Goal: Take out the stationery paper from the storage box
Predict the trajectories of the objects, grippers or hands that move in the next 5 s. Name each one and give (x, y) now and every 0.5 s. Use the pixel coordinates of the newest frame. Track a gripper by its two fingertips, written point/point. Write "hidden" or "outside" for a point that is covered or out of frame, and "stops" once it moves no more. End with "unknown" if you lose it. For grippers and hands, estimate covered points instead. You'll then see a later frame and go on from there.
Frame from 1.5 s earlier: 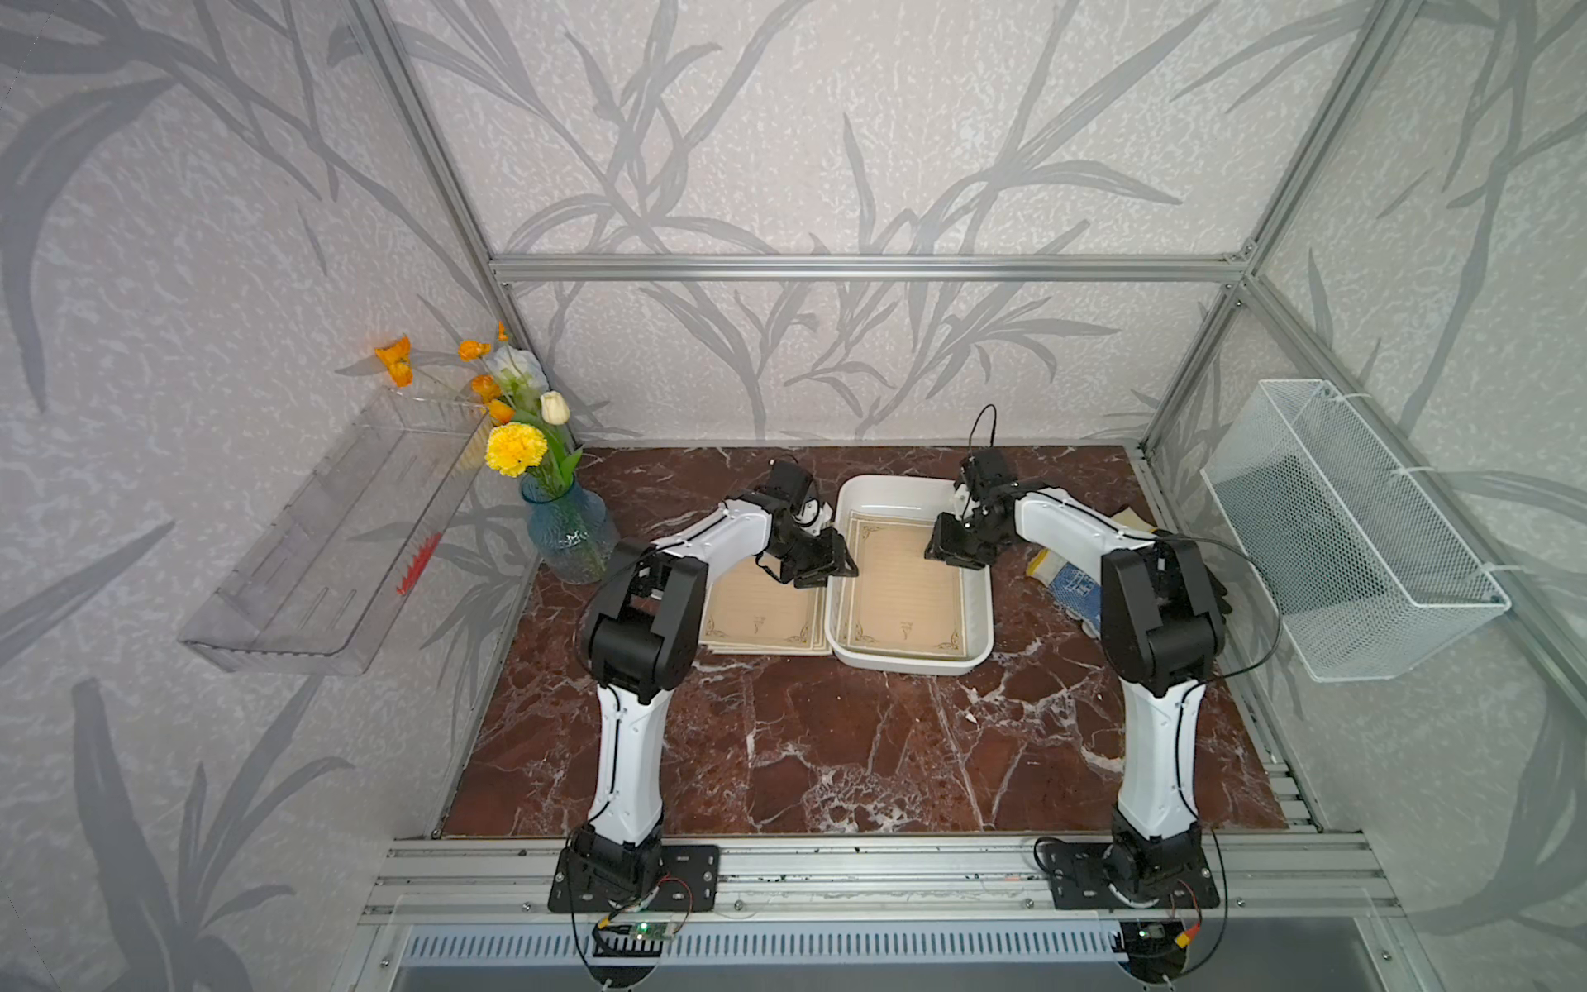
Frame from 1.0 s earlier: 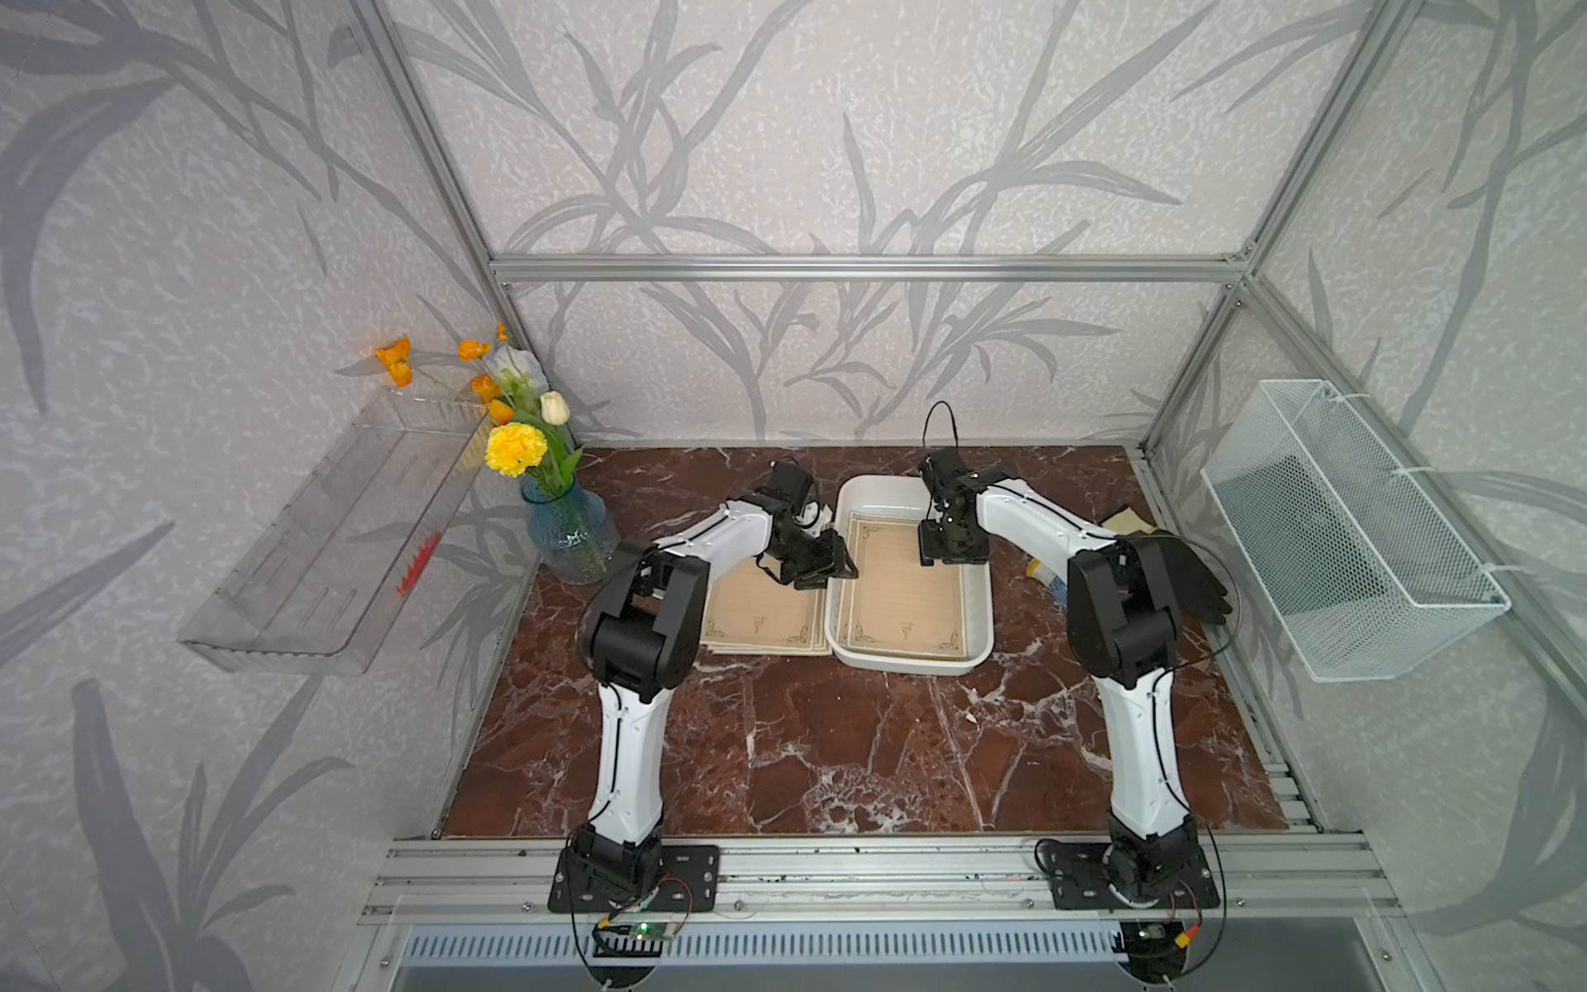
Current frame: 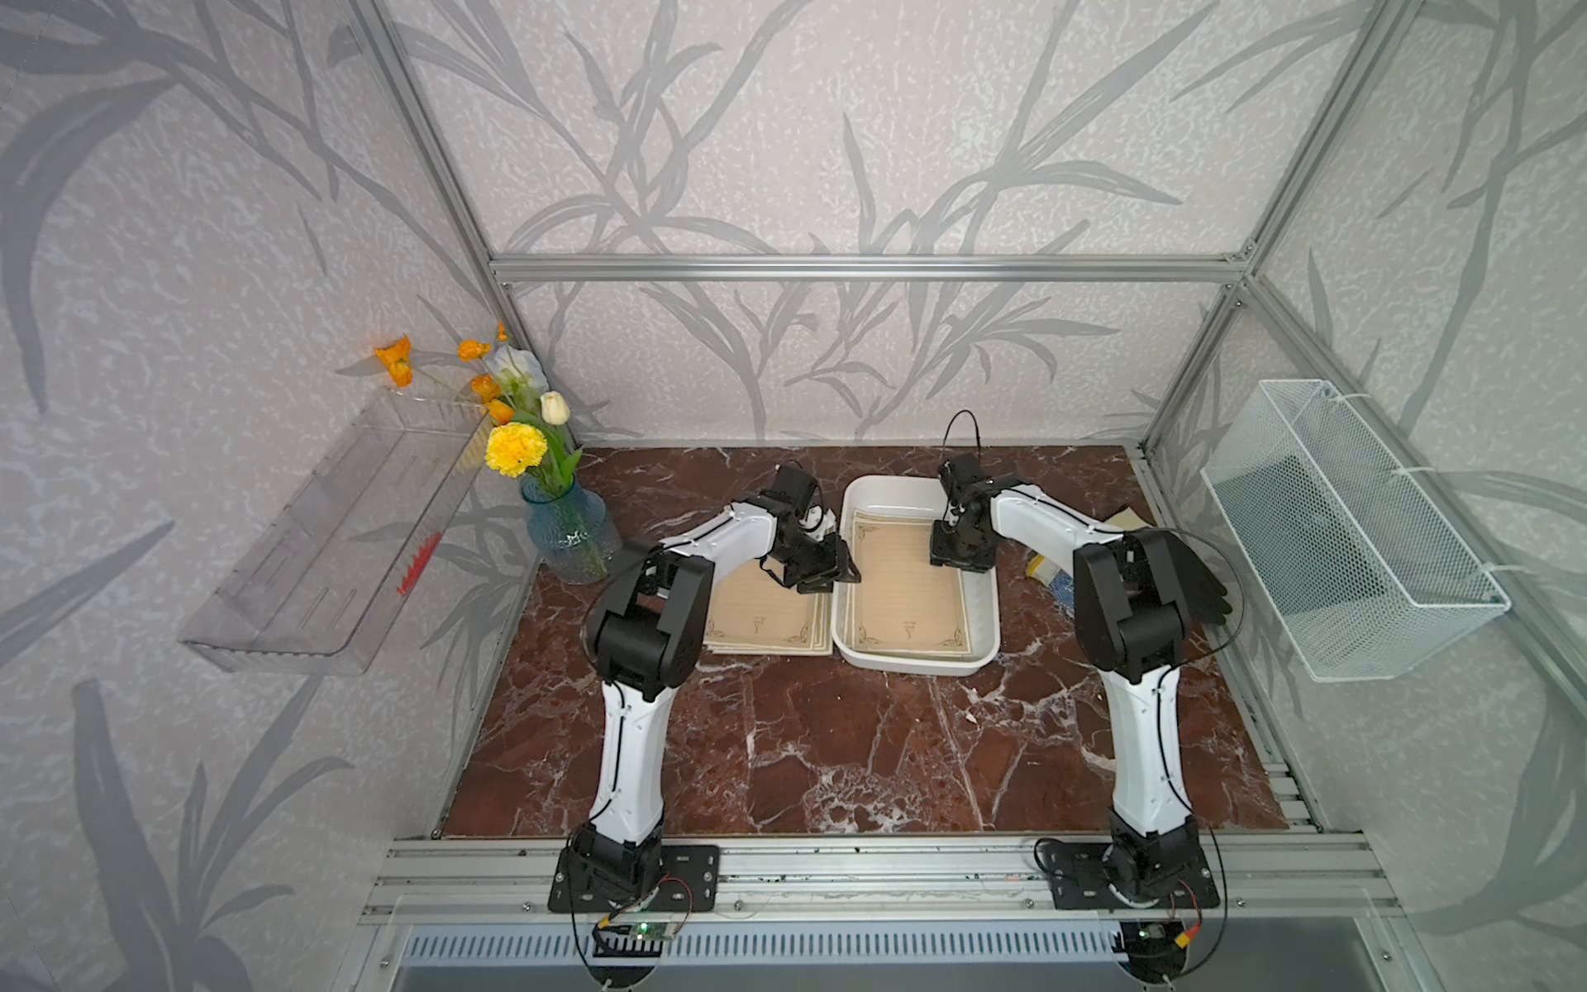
beige stationery paper: (908, 588) (901, 588) (894, 588) (889, 586) (885, 584) (892, 575) (907, 563) (922, 551) (897, 522) (829, 490) (784, 513)
robot's left gripper: (837, 588)/(860, 580) (838, 588)/(861, 580) (838, 589)/(861, 581) (839, 589)/(861, 582) (845, 590)/(849, 589) (847, 589)/(852, 587) (853, 590)/(872, 585) (850, 555)/(877, 549) (810, 490)/(838, 491) (678, 470)/(734, 483) (649, 492)/(709, 495)
robot's right gripper: (933, 563)/(958, 568) (934, 562)/(950, 565) (924, 561)/(932, 562) (913, 563)/(926, 567) (910, 552)/(920, 558) (907, 557)/(914, 560) (919, 570)/(920, 570) (936, 513)/(937, 513) (903, 493)/(905, 492) (888, 466)/(889, 465) (808, 475)/(809, 475)

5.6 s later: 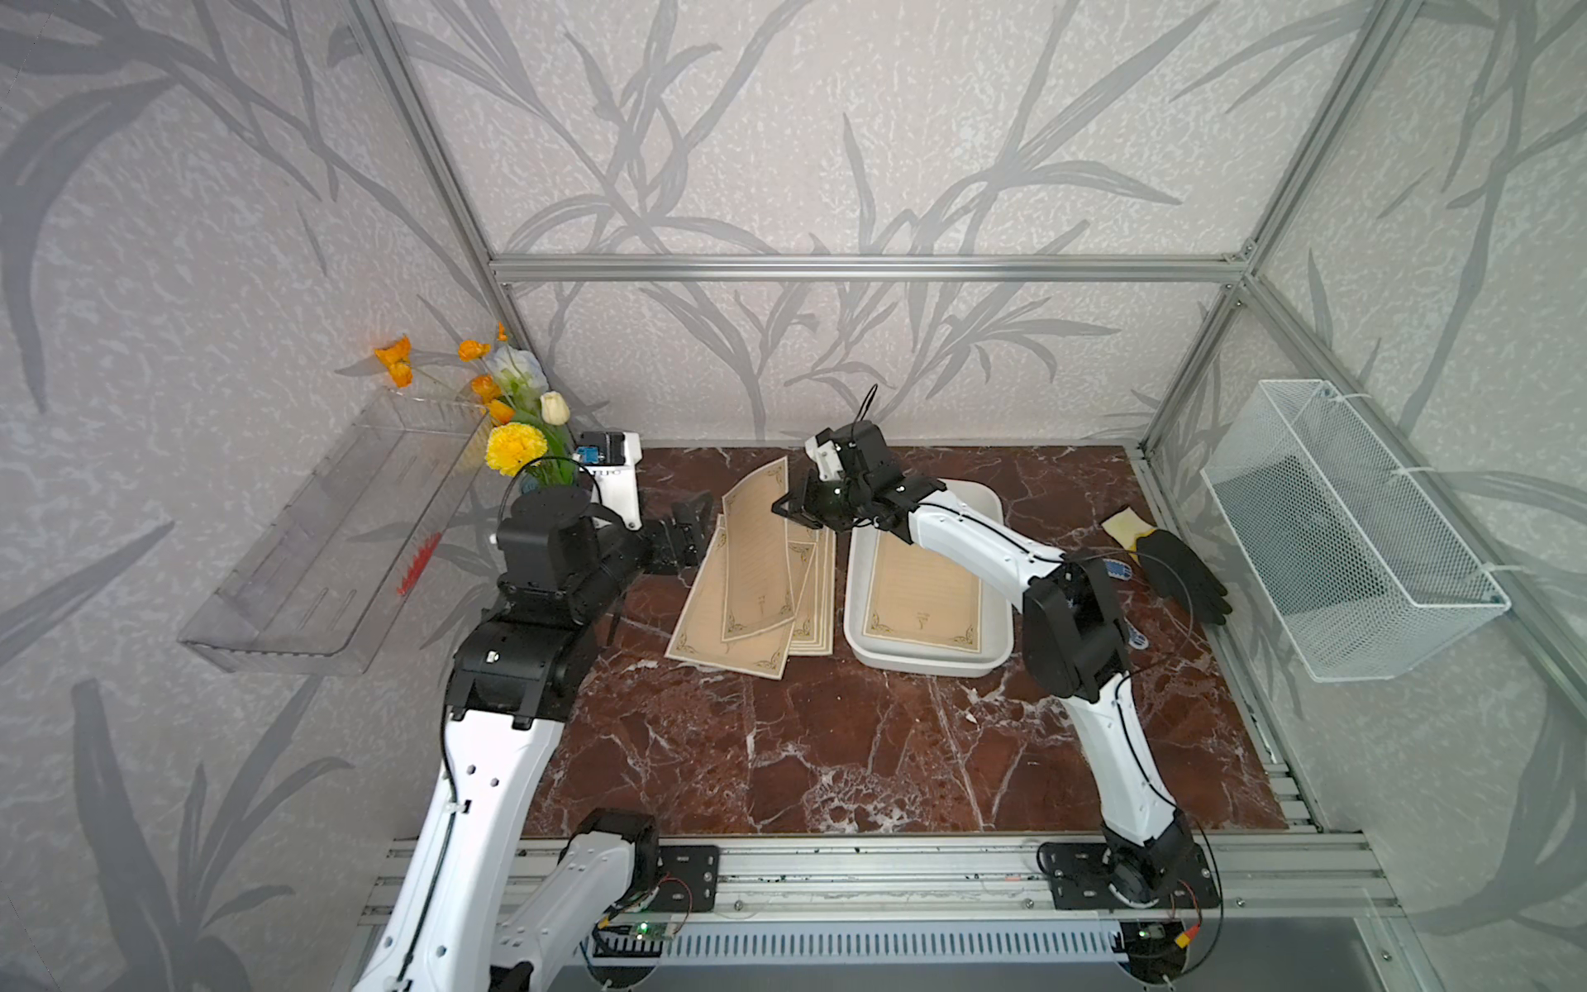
beige stationery paper: (741, 573) (734, 573) (727, 573) (725, 577) (734, 597) stops
robot's left gripper: (647, 495)/(706, 496) (625, 502)/(685, 496) (619, 503)/(679, 496) (619, 504)/(678, 496) (619, 504)/(679, 496) (621, 508)/(680, 500) (728, 517)/(770, 512) (851, 523)/(890, 525) (812, 532)/(845, 531) (833, 559)/(858, 549) (838, 568)/(863, 557)
robot's right gripper: (771, 508)/(772, 508) (739, 511)/(740, 511) (721, 500)/(721, 501) (738, 522)/(738, 523) (770, 546)/(777, 550) (783, 539)/(813, 551) (863, 498)/(906, 501) (964, 547)/(1014, 554) (919, 561)/(964, 566) (889, 565)/(928, 573) (901, 560)/(947, 566)

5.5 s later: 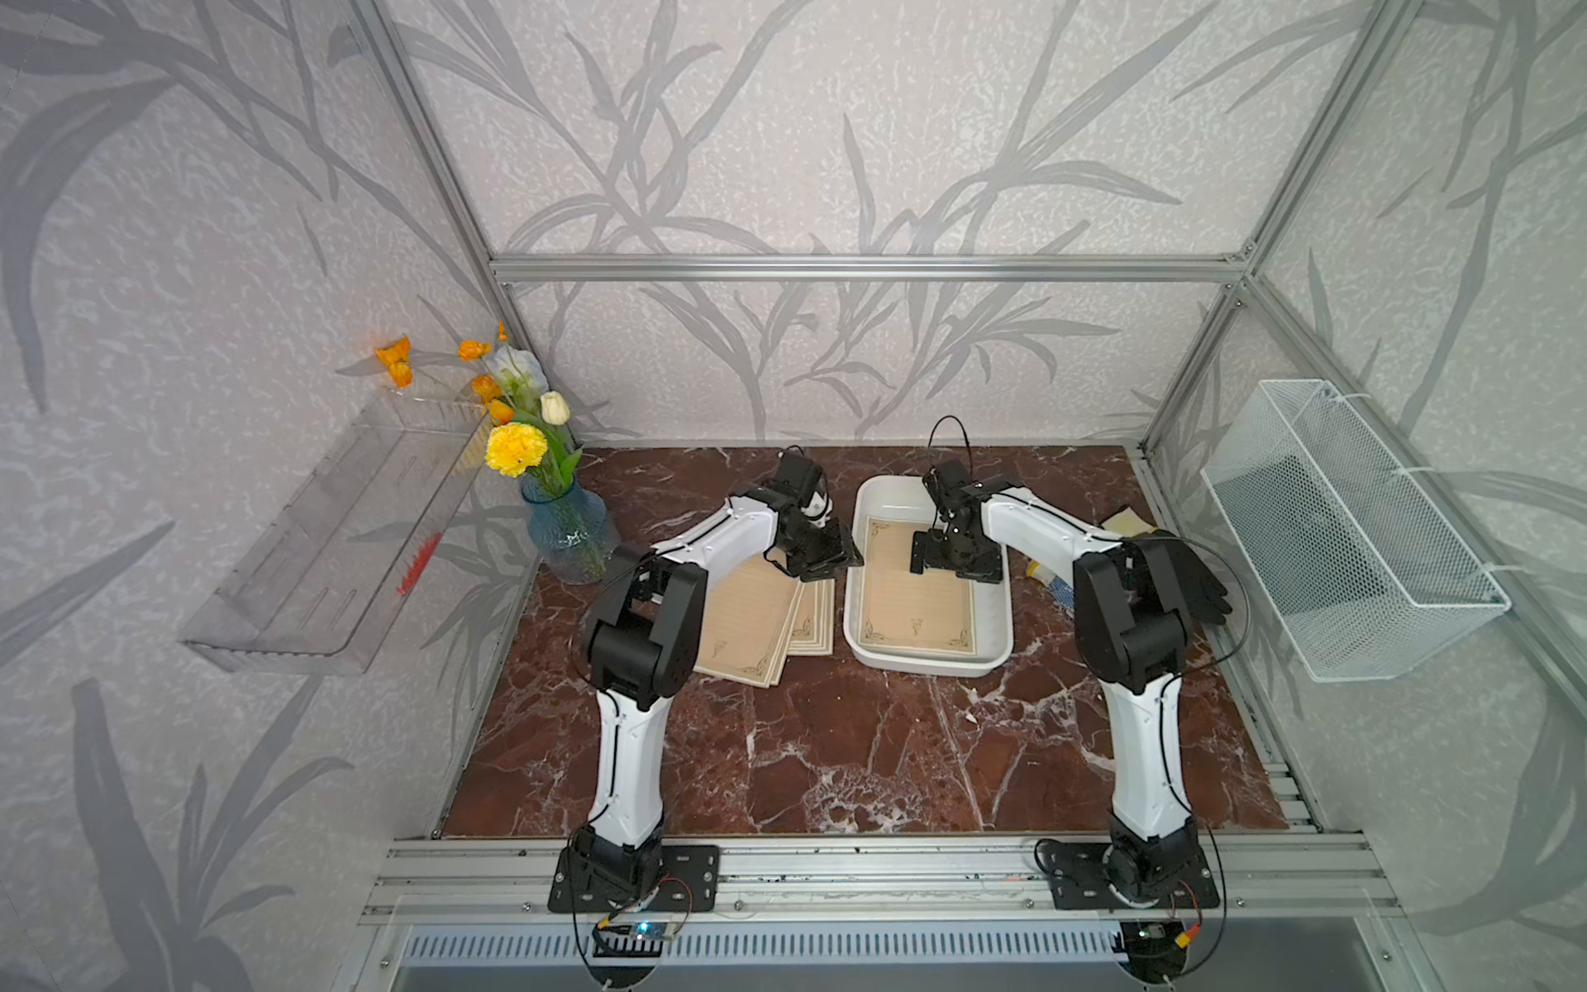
beige stationery paper: (917, 585) (909, 583) (898, 583) (890, 583) (891, 583) (896, 585) (898, 585) (894, 584) (884, 582) stops
robot's right gripper: (921, 570)/(976, 578) (926, 572)/(962, 580) (933, 580)/(942, 582) (922, 567)/(933, 571) (903, 566)/(929, 575) (899, 556)/(910, 560) (916, 559)/(953, 570) (915, 568)/(944, 581) (915, 572)/(922, 577) (911, 570)/(917, 576) (917, 561)/(932, 575)

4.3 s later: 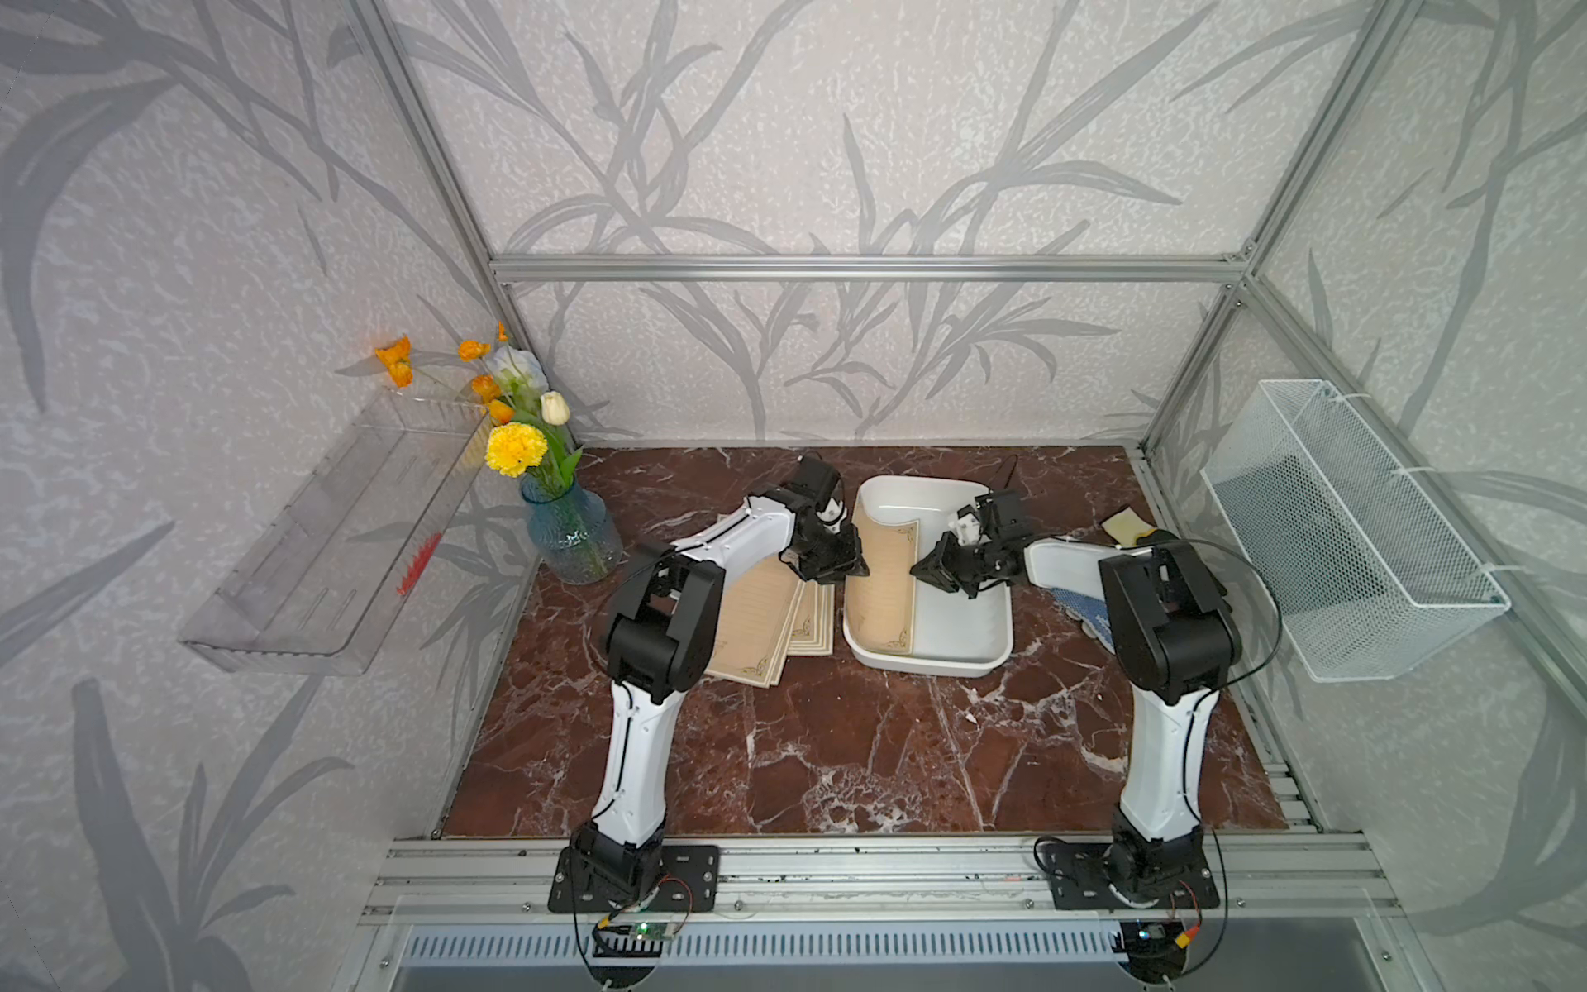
robot's right gripper: (912, 571)/(915, 574) (913, 566)/(925, 578) (917, 560)/(936, 576) stops

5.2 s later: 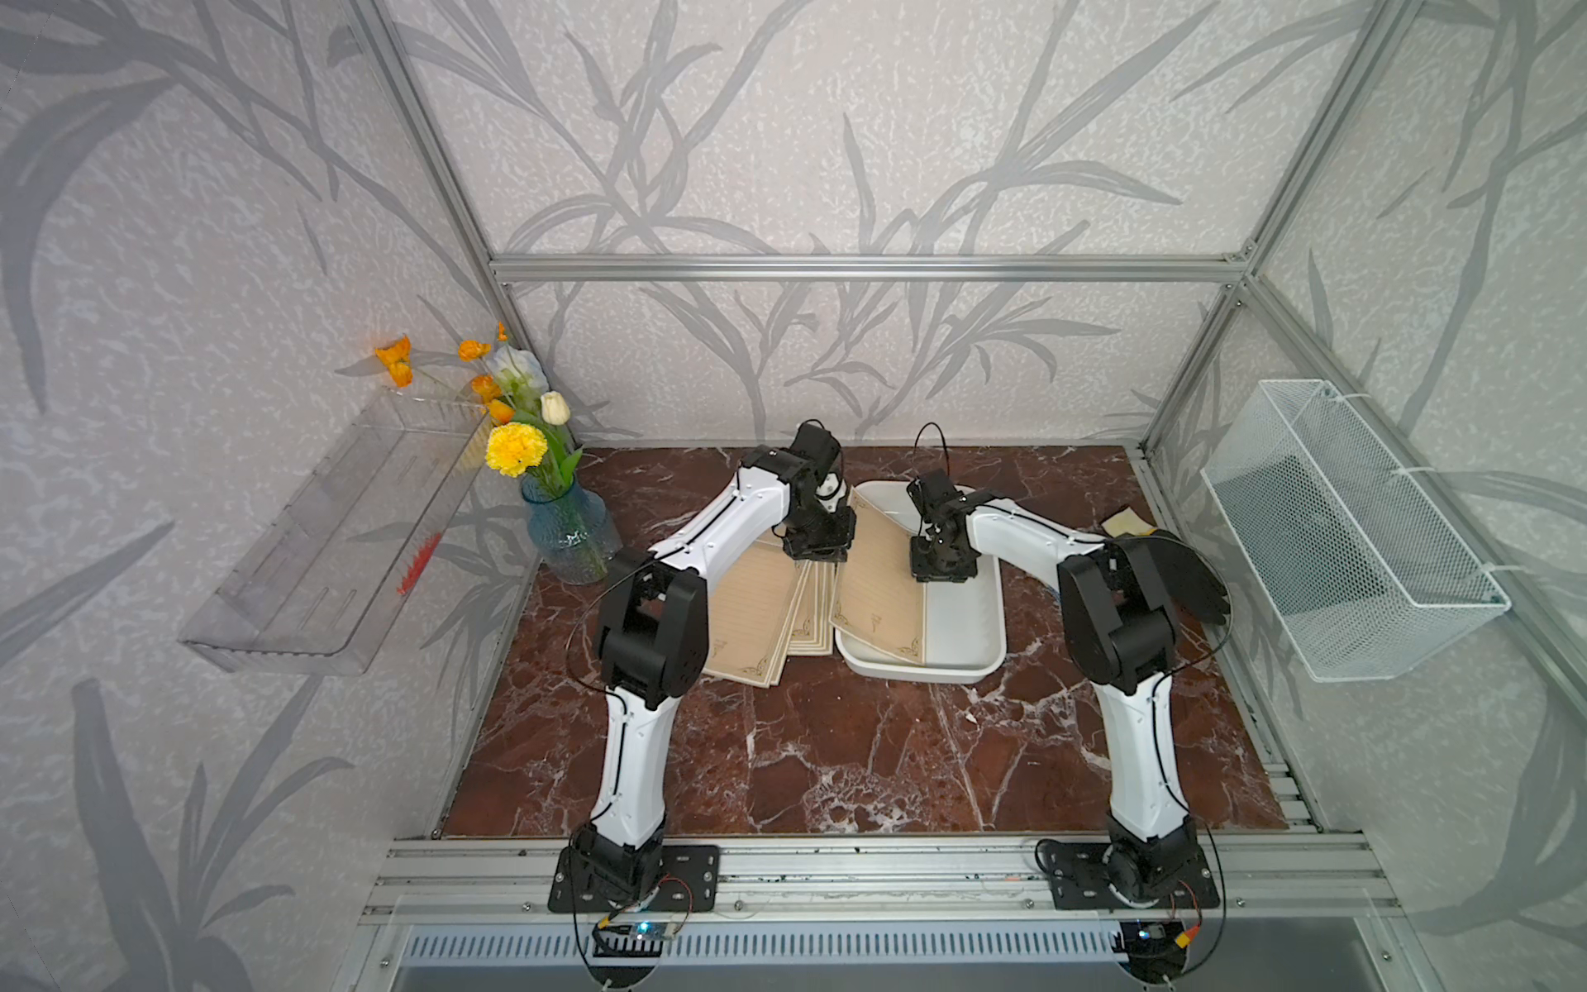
beige stationery paper: (878, 580) (857, 527) (863, 448) (865, 437) (851, 437) (842, 442) (848, 446) (863, 433) (824, 473) (716, 541) (706, 576)
robot's left gripper: (843, 558)/(844, 558) (849, 491)/(850, 491) (823, 436)/(824, 437) (804, 434)/(805, 434) (805, 429)/(805, 429) (805, 432)/(806, 432) (803, 432)/(803, 432) (800, 444)/(802, 445) (654, 458)/(694, 445) (520, 507)/(576, 489) (544, 525)/(598, 509)
robot's right gripper: (922, 576)/(943, 577) (930, 535)/(969, 549) (883, 462)/(879, 482) (937, 442)/(920, 461) (945, 443)/(927, 460) (930, 451)/(911, 469) (896, 449)/(873, 475) (900, 457)/(899, 457) (828, 485)/(828, 485) (713, 556)/(714, 556) (709, 576)/(710, 577)

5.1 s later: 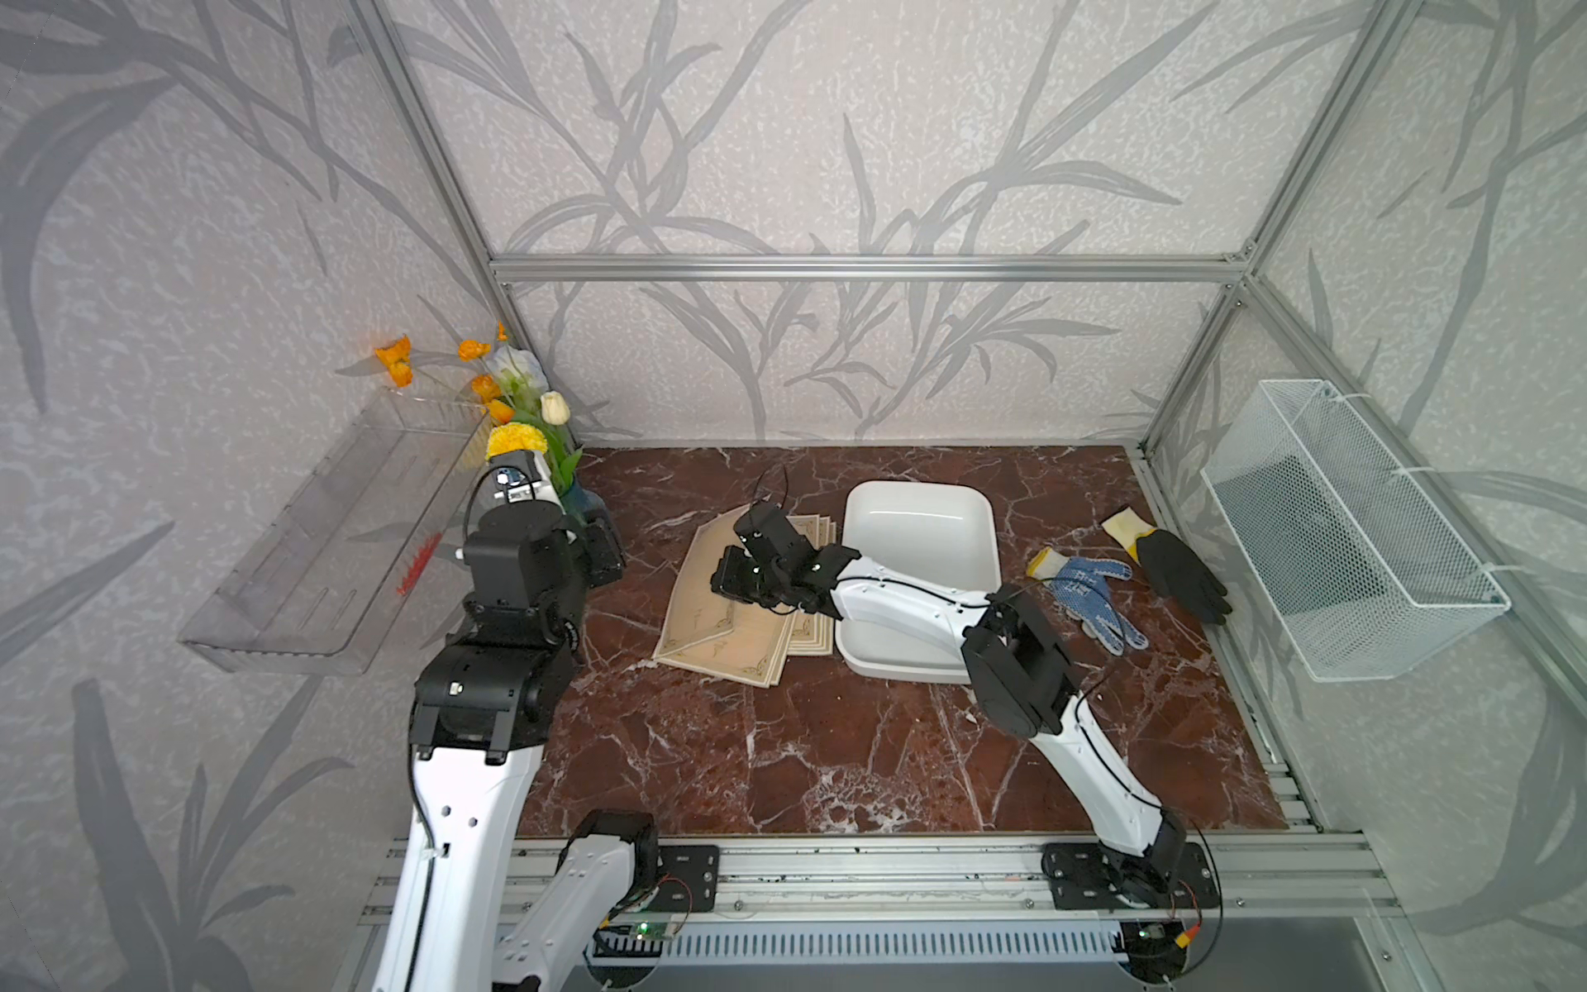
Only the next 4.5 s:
beige stationery paper: (707, 580) (715, 599) (725, 603) stops
robot's left gripper: (546, 525)/(600, 510) (547, 523)/(601, 507) (549, 522)/(604, 507) (574, 513)/(622, 498) (637, 584)/(672, 575) (630, 574)/(671, 570) (652, 584)/(695, 585) (625, 589)/(685, 581) stops
robot's right gripper: (713, 581)/(714, 582) (745, 610)/(750, 612) (757, 608)/(788, 623) (771, 557)/(806, 573) (1014, 525)/(1057, 530) (1031, 578)/(1072, 574) (1021, 588)/(1062, 581) (1015, 581)/(1074, 574) stops

